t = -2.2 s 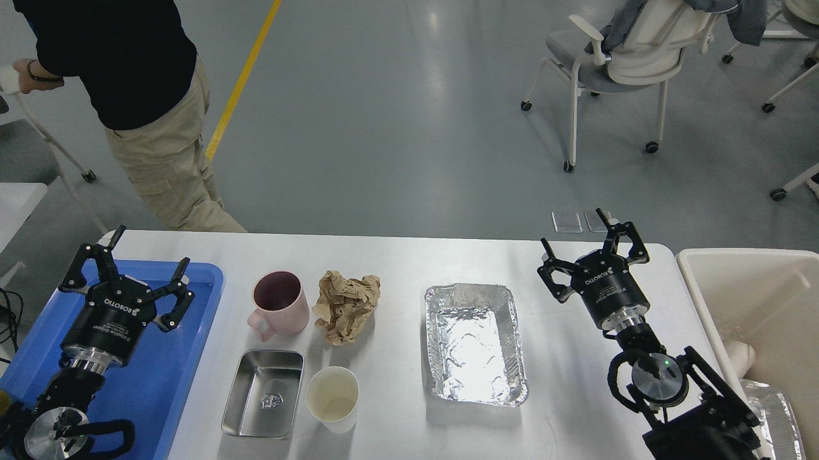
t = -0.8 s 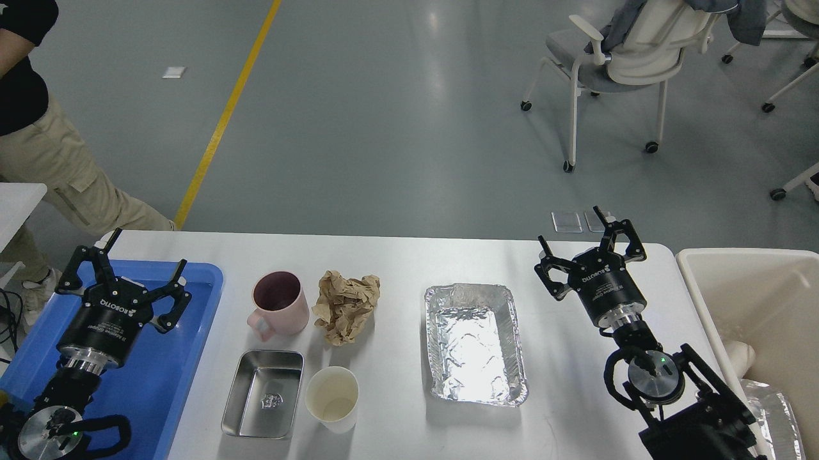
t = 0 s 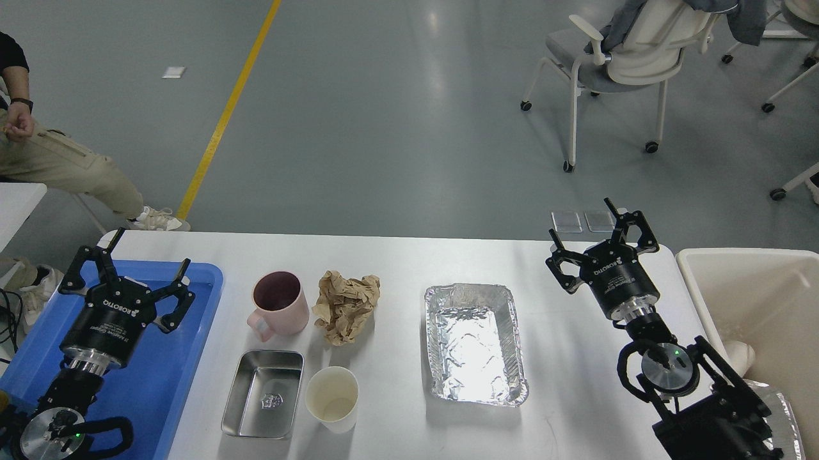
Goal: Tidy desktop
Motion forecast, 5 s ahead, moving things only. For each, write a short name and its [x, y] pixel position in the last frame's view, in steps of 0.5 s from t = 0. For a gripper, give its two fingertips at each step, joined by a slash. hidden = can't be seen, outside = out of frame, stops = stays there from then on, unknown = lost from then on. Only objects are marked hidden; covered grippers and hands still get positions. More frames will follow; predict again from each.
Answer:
robot's left gripper: [131, 230]/[189, 258] [132, 232]/[188, 262] [101, 237]/[154, 276] [12, 262]/[36, 318] outside outside outside [113, 216]/[65, 229] [210, 234]/[167, 222] [243, 269]/[208, 241] [264, 293]/[236, 260]
robot's right gripper: [603, 197]/[554, 225] [602, 197]/[553, 225] [591, 201]/[542, 229] [580, 204]/[532, 233] [581, 207]/[533, 236] [582, 212]/[535, 241] [577, 211]/[530, 240] [573, 206]/[526, 235] [569, 201]/[521, 230] stops

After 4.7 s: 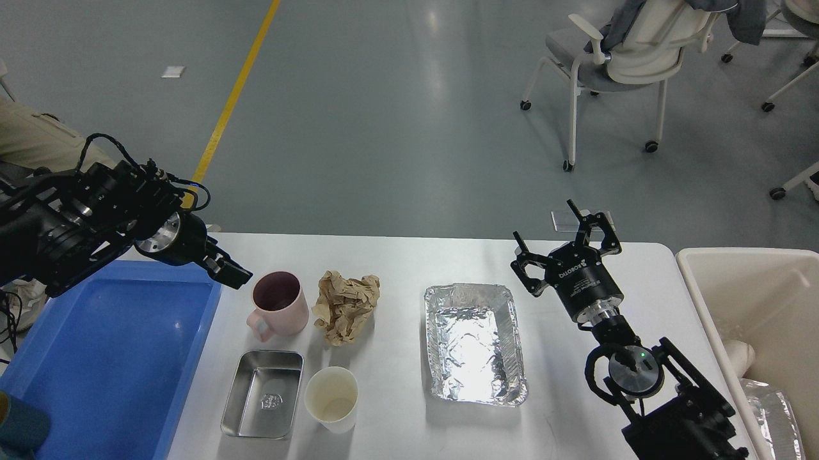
pink mug: [279, 305] [279, 305] [275, 309] [266, 315] [283, 290] [255, 240] [222, 191] [96, 248] [45, 379] [38, 412] [68, 408]
robot's left gripper: [253, 282]/[223, 250] [270, 299]/[244, 268] [256, 292]/[255, 291] [253, 294]/[253, 294] [271, 268]/[271, 268] [267, 203]/[266, 203] [199, 182]/[198, 182] [68, 236]/[67, 236] [19, 350]/[17, 349] [4, 397]/[2, 395] [61, 380]/[60, 378]

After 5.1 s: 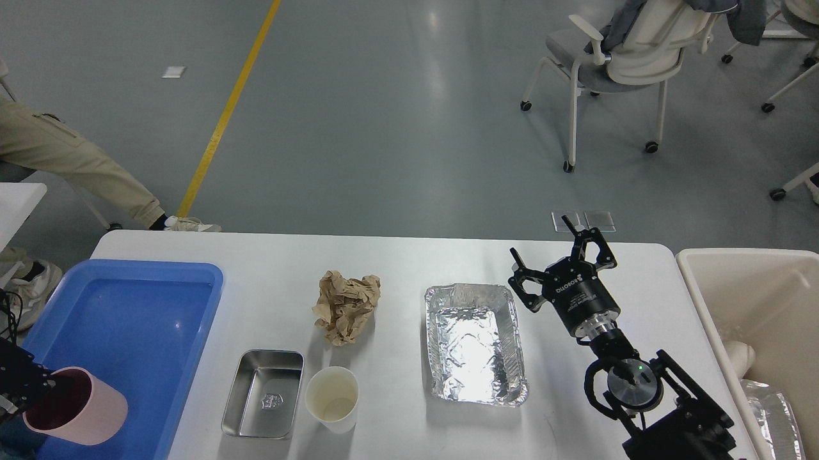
pink mug: [77, 406] [88, 417] [94, 424] [98, 427] stops
robot's left gripper: [67, 383]/[66, 381] [79, 394]/[77, 391] [85, 406]/[80, 398] [101, 393]/[72, 362] [127, 295]/[85, 301] [168, 287]/[140, 317] [67, 306]/[43, 355] outside [19, 263]/outside [129, 278]/[82, 277] [205, 336]/[186, 292]

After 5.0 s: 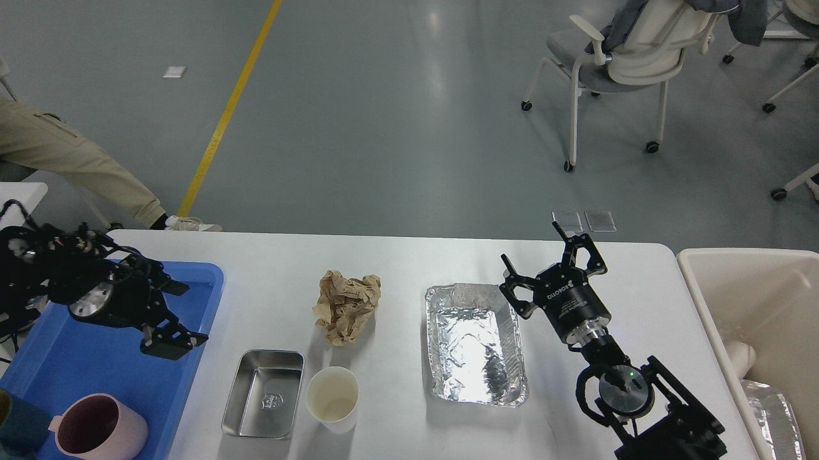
small stainless steel tray: [264, 394] [264, 394] [264, 394] [263, 394] [258, 396] [248, 395] [234, 393] [183, 369] [153, 332] [105, 315] [52, 255]
white paper cup: [333, 399] [333, 399] [333, 399] [333, 399] [333, 399] [341, 396] [351, 393] stops
robot's left gripper: [205, 336]/[187, 292] [261, 359]/[260, 320] [271, 370]/[274, 335] [272, 362]/[272, 360] [265, 361]/[265, 361] [277, 345]/[277, 345] [242, 352]/[242, 352] [171, 336]/[170, 336] [131, 310]/[131, 309] [74, 284]/[73, 283] [3, 238]/[1, 238]

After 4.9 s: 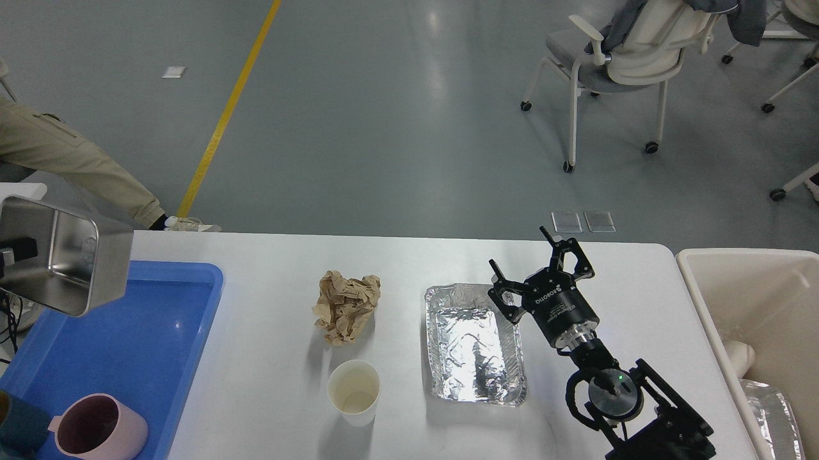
small stainless steel tray: [61, 256] [19, 253] [57, 280] [91, 323] [108, 331] [115, 331] stops
robot's left gripper: [35, 243]/[34, 242] outside [23, 269]/[21, 269] [53, 308]/[52, 308] [79, 317]/[71, 315] [94, 311]/[53, 304] [115, 295]/[75, 295] [106, 250]/[82, 270] [139, 201]/[145, 232] [184, 191]/[205, 224] [197, 198]/[218, 236]
robot's right gripper: [538, 225]/[493, 255] [537, 224]/[491, 254] [537, 226]/[492, 256] [532, 228]/[487, 259] [531, 230]/[486, 261] [529, 231]/[485, 261] [530, 232]/[486, 262] [534, 233]/[490, 263] [552, 236]/[509, 267] [555, 236]/[512, 267] [585, 222]/[541, 254]

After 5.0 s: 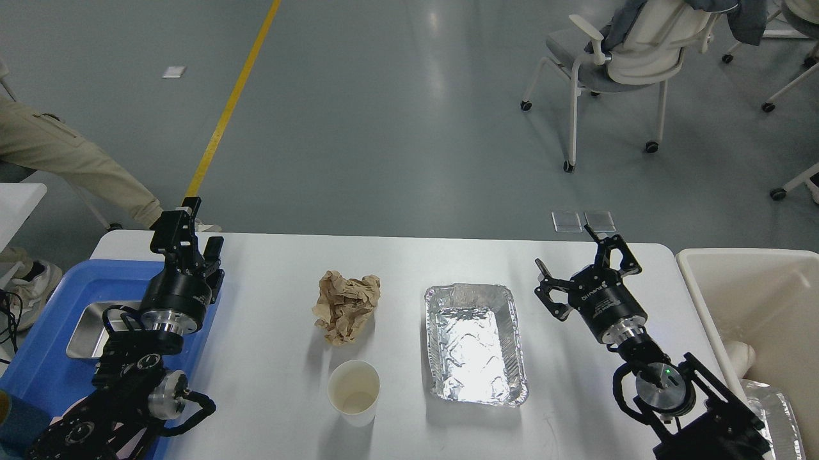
robot's left gripper: [196, 197]/[218, 234] [165, 188]/[199, 224] [167, 189]/[207, 223] [193, 198]/[233, 231] [201, 200]/[239, 234] [193, 185]/[232, 219] [160, 166]/[201, 201] [158, 160]/[199, 196] [145, 163]/[183, 200] [137, 163]/[175, 200] [132, 165]/[170, 202]
robot's right gripper: [588, 222]/[544, 253] [613, 213]/[568, 246] [627, 211]/[601, 258] [751, 227]/[757, 278] outside [815, 245]/outside [760, 289]/[785, 334] [639, 364]/[668, 398] [566, 378]/[590, 413] [551, 395]/[572, 438] [518, 387]/[534, 435]

